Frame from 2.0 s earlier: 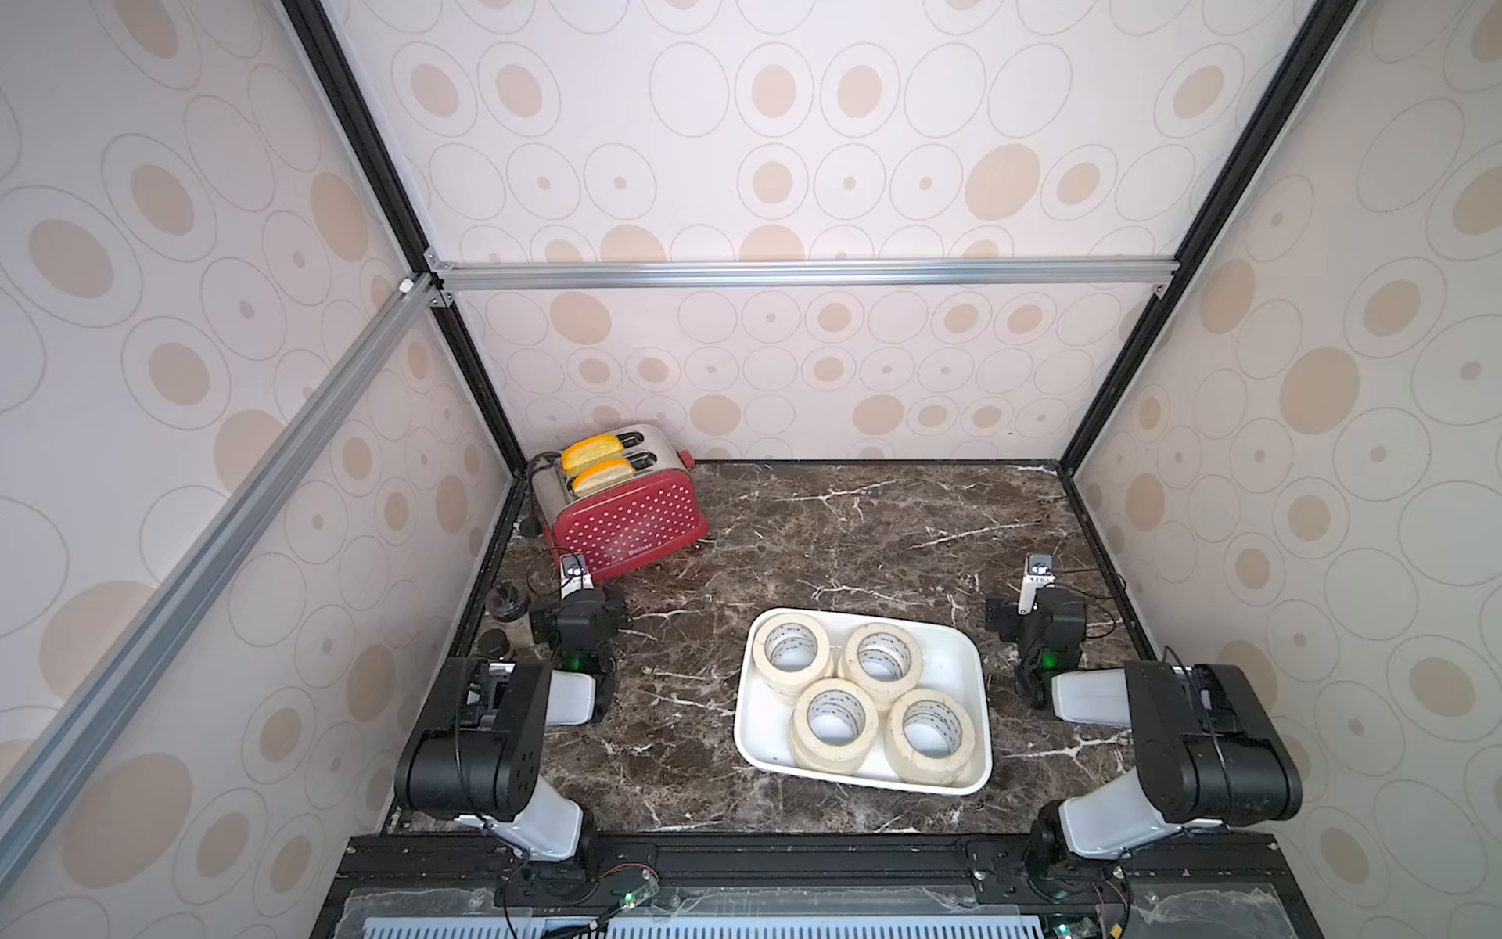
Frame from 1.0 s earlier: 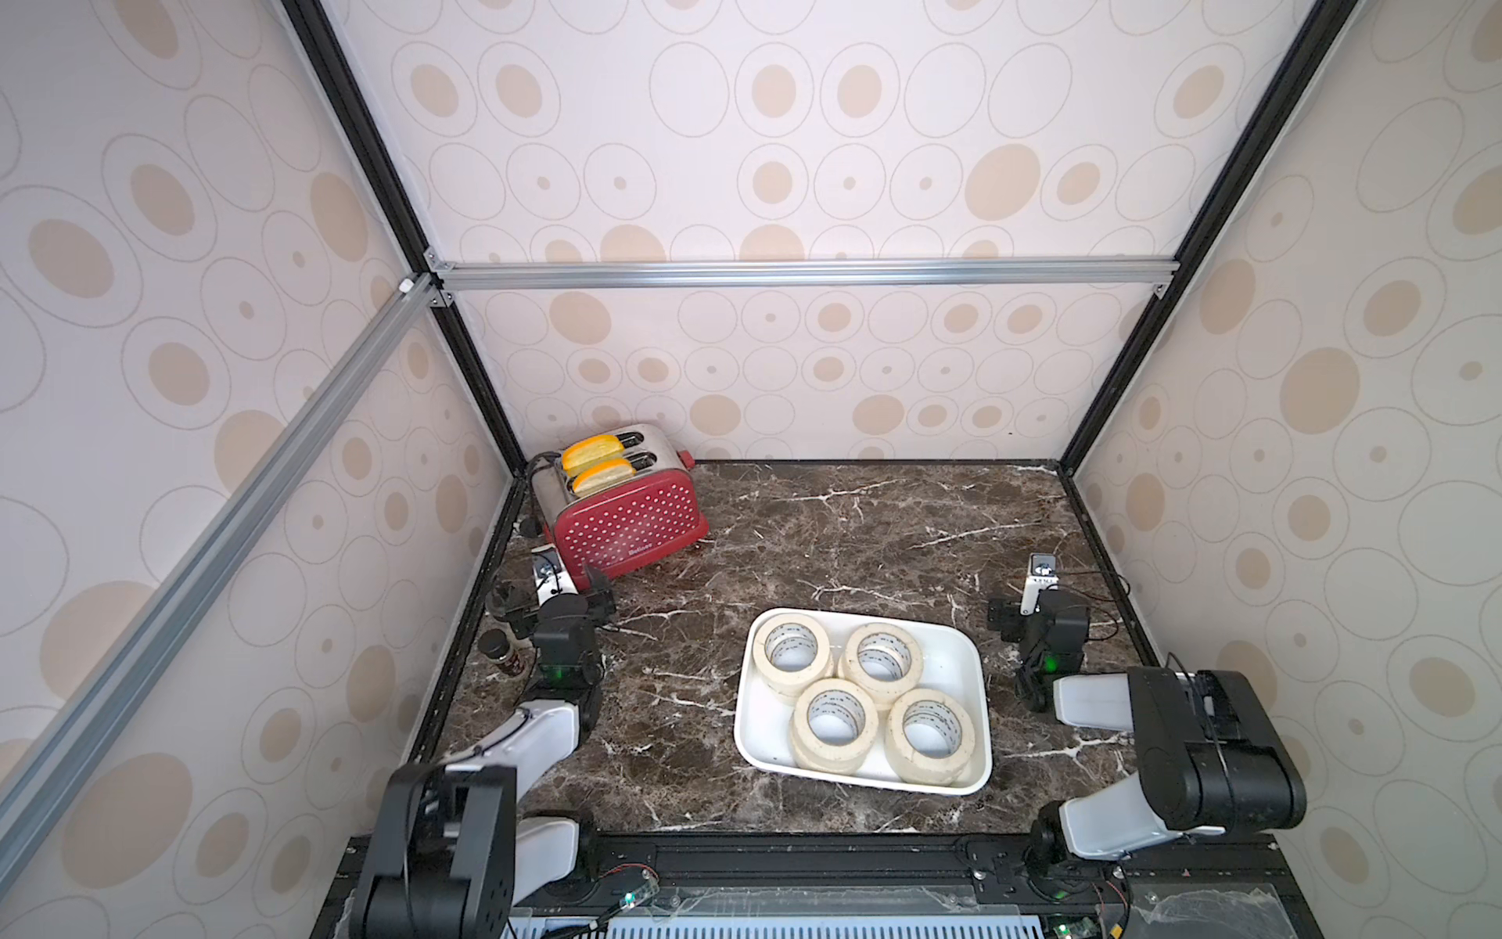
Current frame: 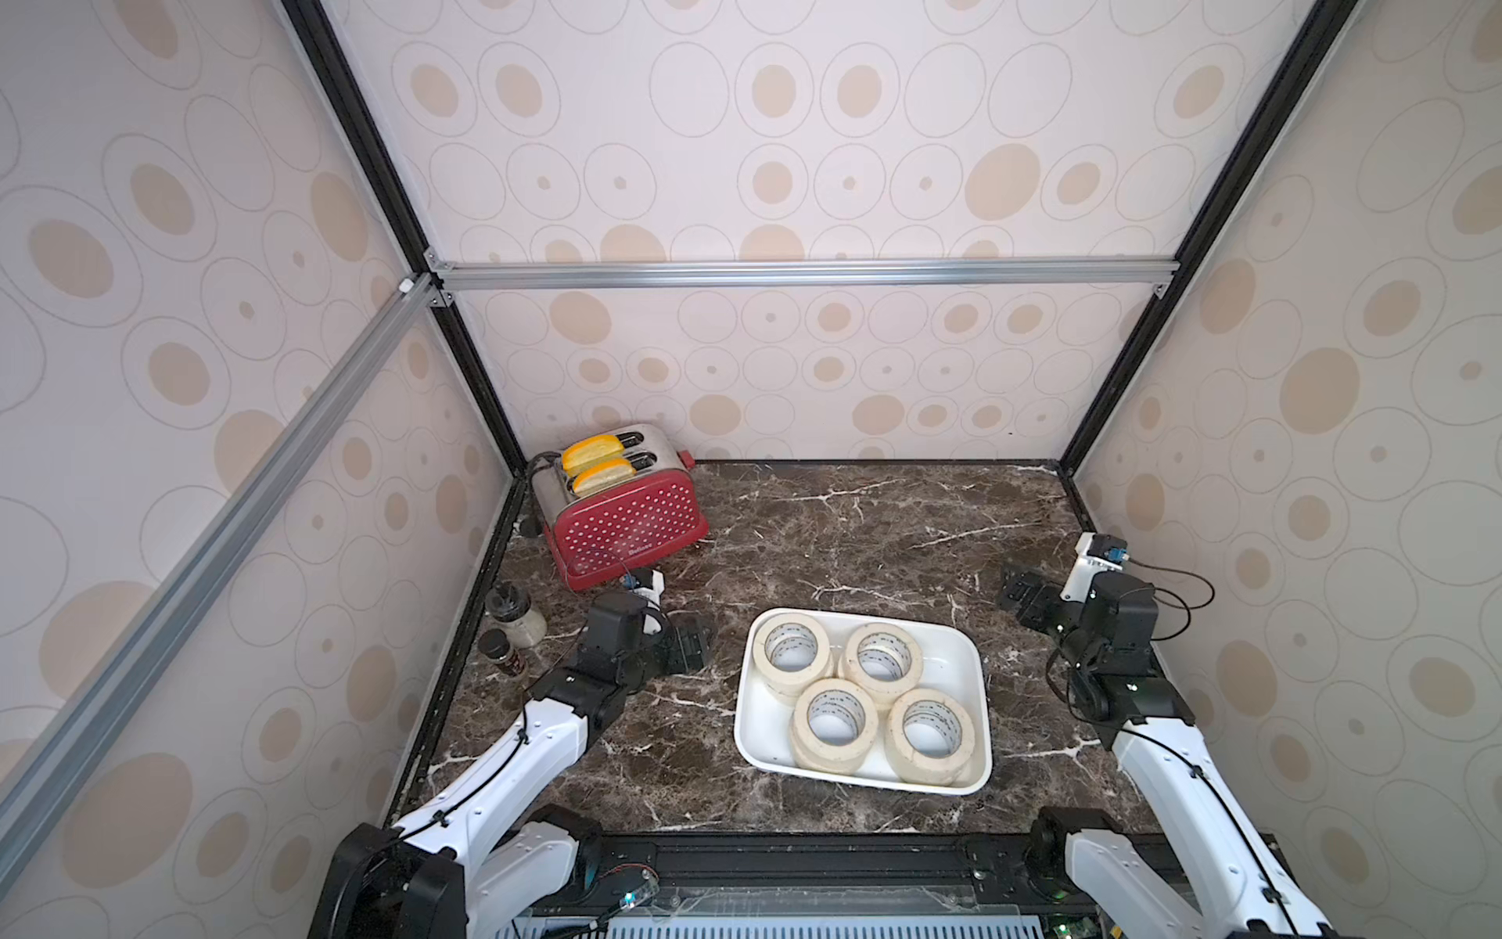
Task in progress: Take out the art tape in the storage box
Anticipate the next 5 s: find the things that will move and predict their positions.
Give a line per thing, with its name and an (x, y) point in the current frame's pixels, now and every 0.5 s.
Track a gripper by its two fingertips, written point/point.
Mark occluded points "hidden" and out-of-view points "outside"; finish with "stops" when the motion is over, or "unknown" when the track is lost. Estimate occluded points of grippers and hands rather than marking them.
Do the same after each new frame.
white storage box: (864, 702) (864, 702) (863, 702) (857, 702) (846, 679) (833, 609) (840, 577) stops
cream tape roll: (833, 723) (833, 723) (833, 723) (829, 719) (819, 695) (809, 623) (817, 592) stops
cream tape roll: (833, 735) (833, 735) (832, 734) (827, 731) (816, 708) (807, 637) (814, 603) stops
cream tape roll: (932, 732) (932, 732) (931, 734) (925, 739) (913, 711) (896, 628) (901, 594) stops
cream tape roll: (927, 744) (927, 744) (926, 746) (920, 751) (909, 723) (893, 639) (897, 603) stops
cream tape roll: (791, 650) (791, 650) (791, 649) (791, 644) (780, 626) (767, 570) (777, 540) stops
cream tape roll: (791, 662) (791, 662) (791, 662) (791, 658) (781, 640) (770, 585) (779, 556) stops
cream tape roll: (882, 660) (882, 660) (883, 661) (883, 662) (870, 639) (849, 570) (857, 542) stops
cream tape roll: (875, 674) (875, 674) (876, 674) (876, 674) (863, 652) (844, 585) (852, 559) stops
robot's left gripper: (670, 636)/(716, 629) (715, 684)/(748, 685) (733, 693)/(754, 693) (748, 674)/(752, 674) (729, 658)/(734, 658) (728, 595)/(732, 594) (738, 567)/(743, 566) (712, 538)/(745, 533) (761, 574)/(804, 574) (772, 596)/(807, 596) (787, 589)/(799, 589)
robot's right gripper: (1006, 566)/(1064, 588) (1007, 579)/(1065, 603) (1005, 586)/(1062, 610) (1005, 588)/(1061, 612) (998, 593)/(1055, 615) (994, 600)/(1049, 620) (981, 609)/(1033, 628) stops

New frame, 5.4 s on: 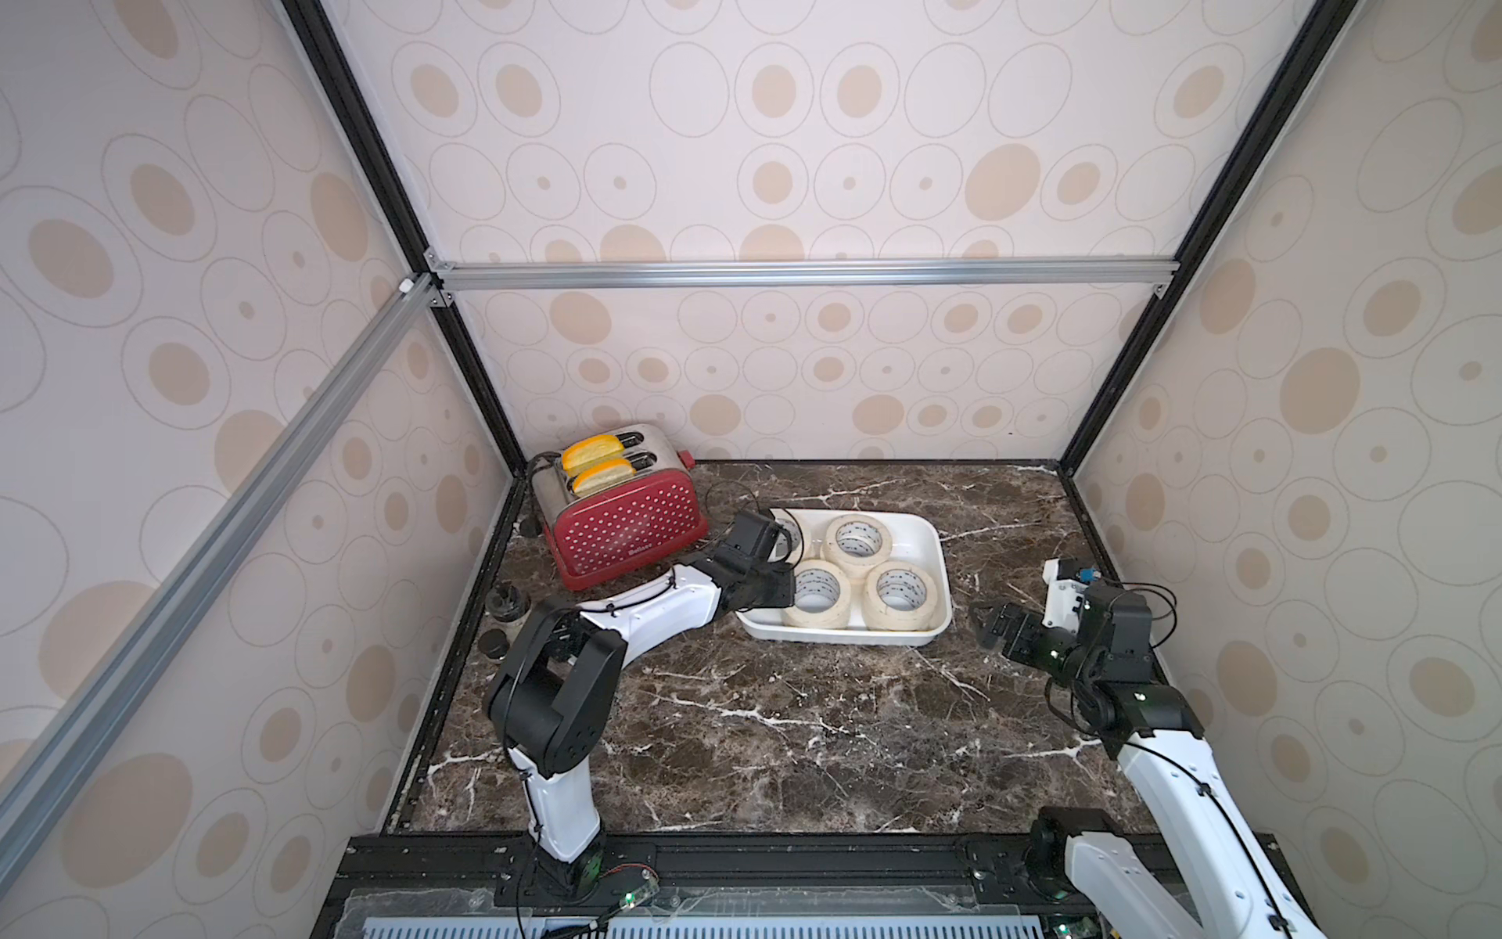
cream tape roll: (814, 594) (759, 606) (699, 620) (683, 653) stops
robot's left gripper: (783, 587)/(793, 587) (750, 569)/(761, 569) (659, 619)/(671, 617) (640, 657)/(652, 655) (641, 655)/(662, 650) (650, 624)/(695, 614) (723, 586)/(773, 585) (752, 587)/(801, 595) (766, 596)/(805, 605) (783, 597)/(798, 601) (785, 594)/(796, 596)

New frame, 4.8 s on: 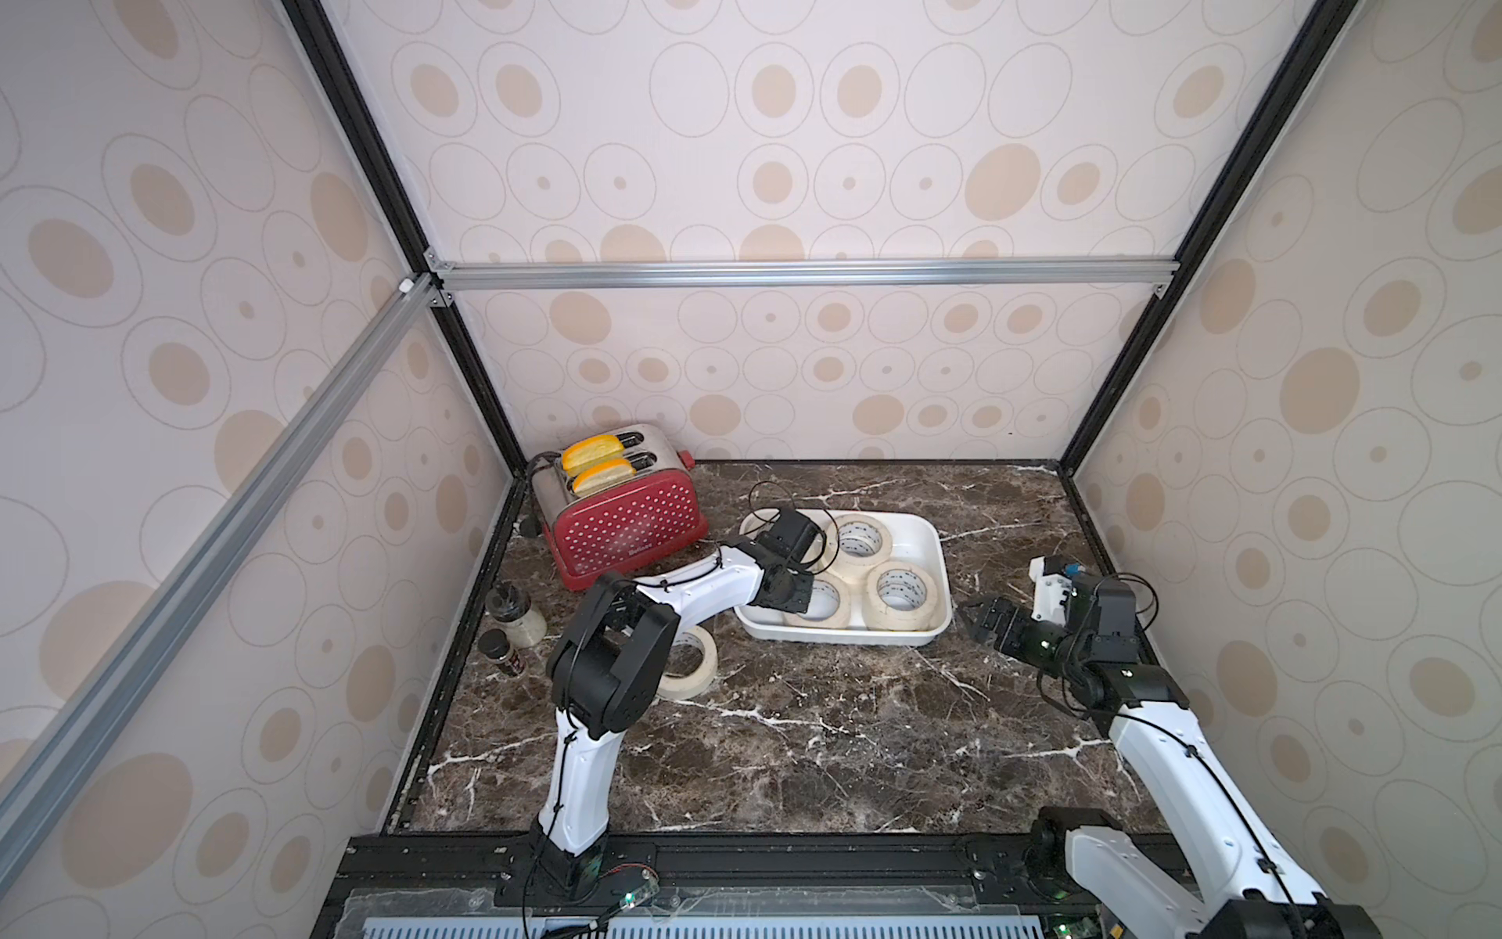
cream tape roll: (814, 603) (809, 592) (787, 600) (758, 643) (750, 672) (749, 680) (750, 674) stops
robot's left gripper: (786, 595)/(797, 598) (782, 575)/(793, 577) (748, 585)/(760, 587) (720, 632)/(732, 634) (713, 661)/(724, 664) (714, 665)/(725, 668) (718, 659)/(729, 662) (723, 652)/(734, 655) (724, 644)/(741, 648) (716, 616)/(746, 621) (676, 628)/(731, 636)
robot's right gripper: (961, 607)/(1007, 627) (961, 608)/(1008, 629) (962, 608)/(1010, 629) (962, 609)/(1010, 630) (962, 609)/(1010, 630) (962, 608)/(1010, 629) (962, 608)/(1010, 629) (962, 609)/(1009, 629) (959, 612)/(1007, 632) (919, 608)/(970, 605) (876, 609)/(916, 592)

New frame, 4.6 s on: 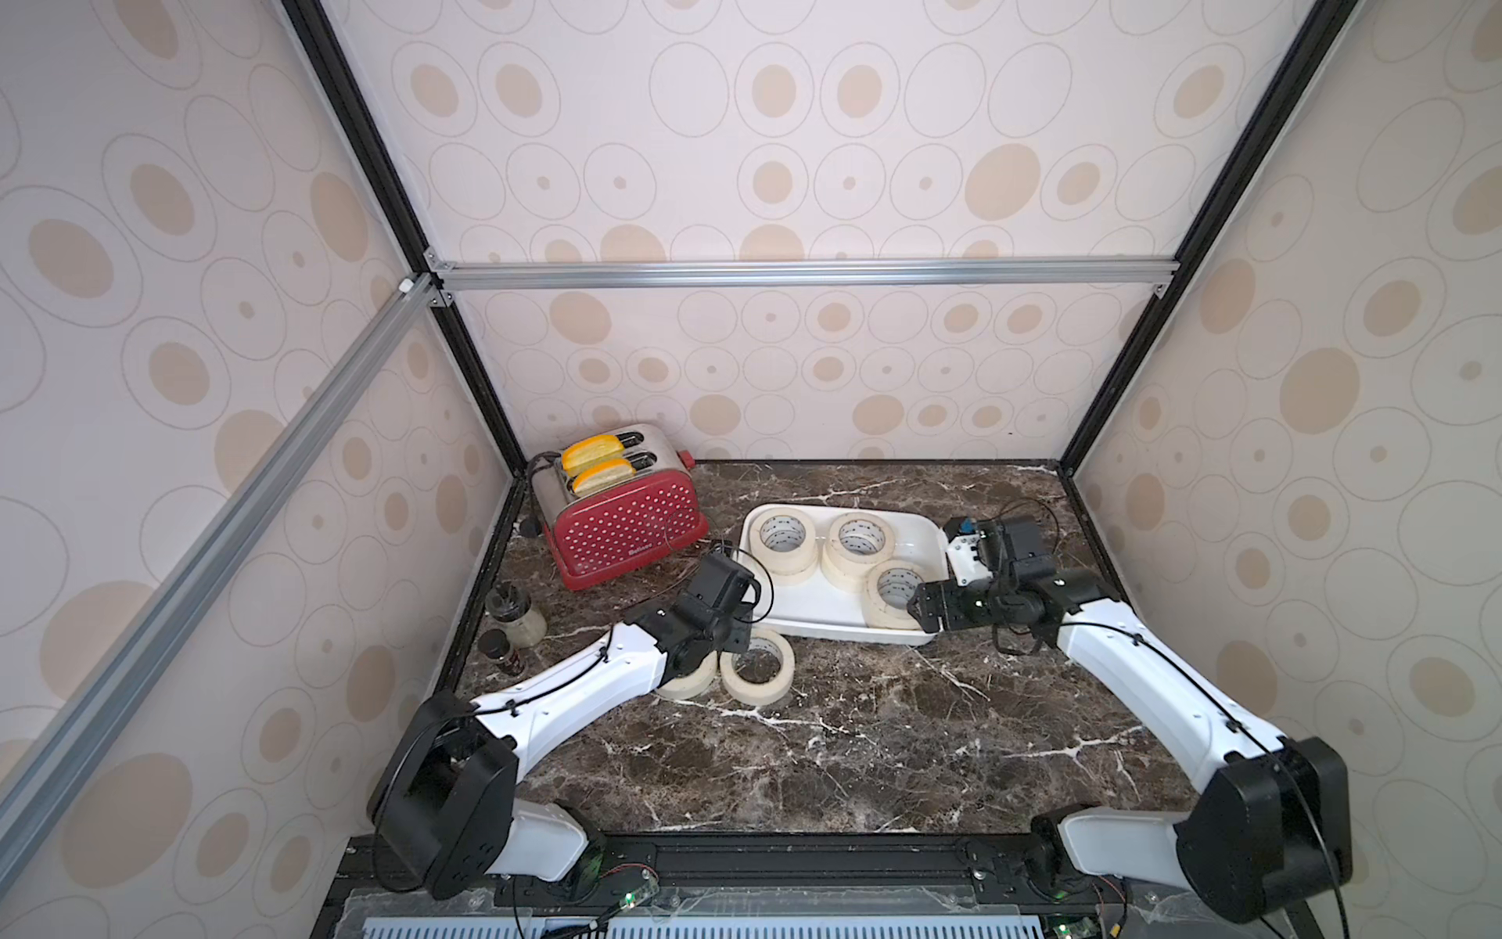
cream tape roll: (901, 594) (901, 594) (902, 594) (905, 591) (900, 596) (871, 635) (851, 662) (846, 670) stops
robot's left gripper: (712, 614)/(745, 619) (671, 628)/(730, 637) (662, 625)/(724, 633) (662, 624)/(724, 634) (659, 623)/(722, 633) stops
robot's right gripper: (910, 608)/(959, 601) (874, 608)/(912, 592) (871, 609)/(894, 597) (874, 607)/(884, 601) (872, 597)/(883, 590) (841, 651)/(851, 642) (820, 686)/(829, 678) (818, 690)/(827, 682) (818, 693)/(827, 684) (814, 691)/(822, 683) (807, 689)/(818, 677)

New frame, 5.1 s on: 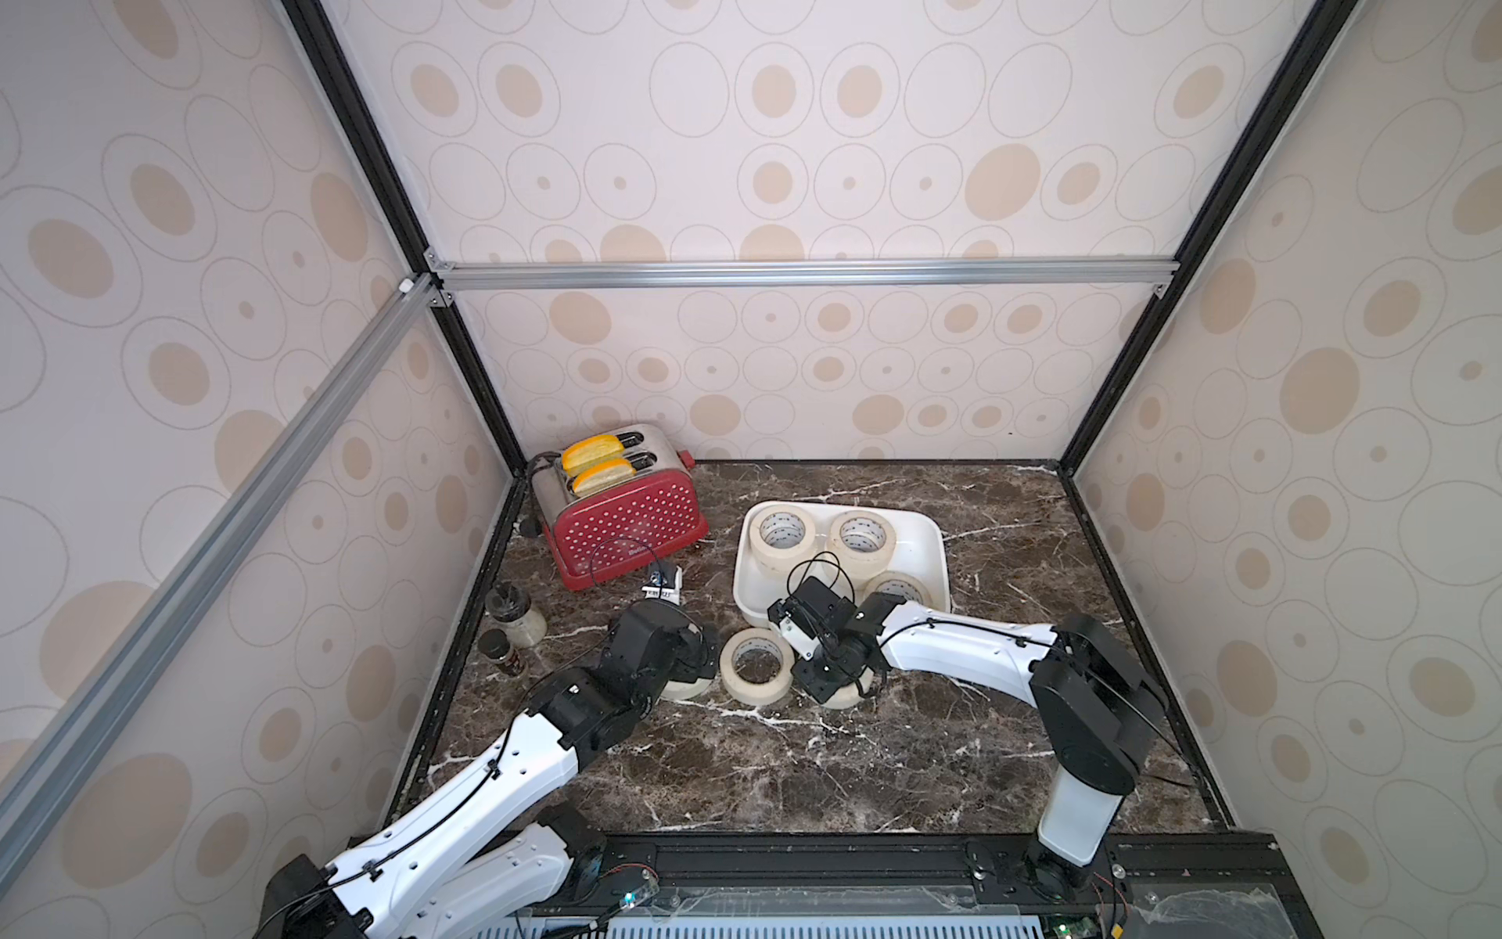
cream tape roll: (897, 601) (897, 601) (897, 601) (897, 601) (897, 601) (902, 594) (918, 586) (930, 600) (917, 643) (911, 675) (915, 678)
robot's right gripper: (804, 686)/(818, 671) (812, 650)/(837, 626) (873, 597)/(910, 579) (867, 604)/(902, 593) (863, 614)/(885, 607) (868, 608)/(879, 605) (881, 592)/(892, 588) (896, 601)/(908, 598) (884, 646)/(895, 641) (879, 684)/(889, 680) (883, 685)/(894, 681)

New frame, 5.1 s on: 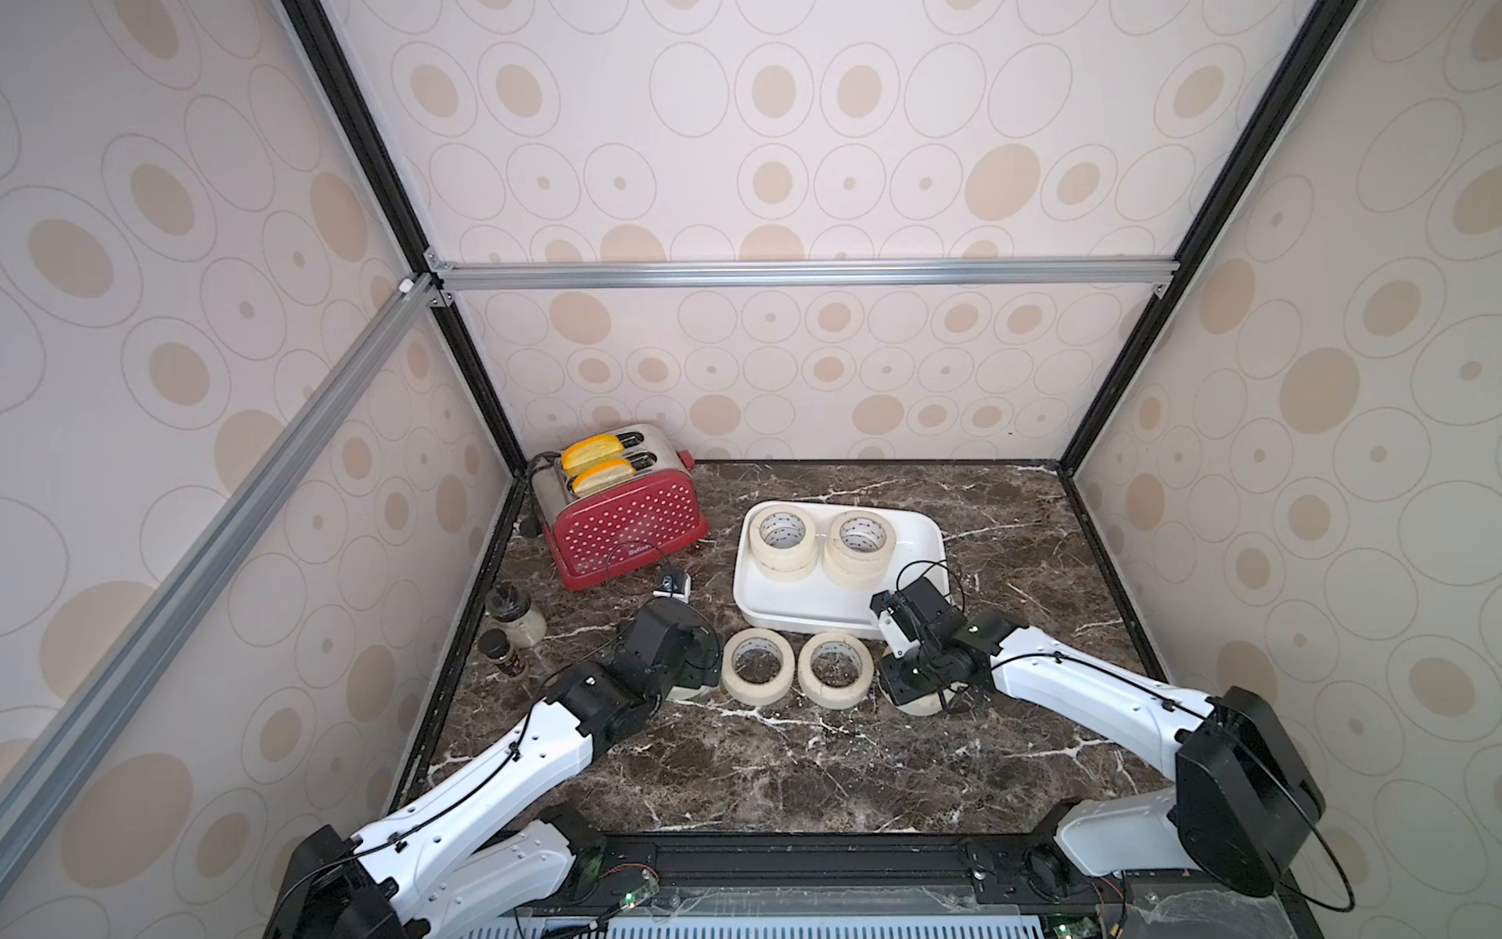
cream tape roll: (781, 533) (781, 533) (781, 533) (781, 533) (781, 533) (781, 533) (781, 533) (781, 533) (781, 533) (775, 533) (746, 552)
robot's left gripper: (653, 629)/(716, 639) (653, 629)/(716, 639) (653, 626)/(716, 636) (675, 604)/(737, 614) (730, 548)/(788, 563) (761, 531)/(812, 549) (783, 537)/(823, 555) (795, 541)/(819, 551) (804, 542)/(814, 546) (797, 544)/(807, 548) (770, 546)/(781, 550)
robot's right gripper: (884, 684)/(895, 680) (882, 683)/(893, 678) (878, 681)/(895, 674) (890, 658)/(912, 648) (895, 654)/(943, 637) (898, 661)/(957, 643) stops

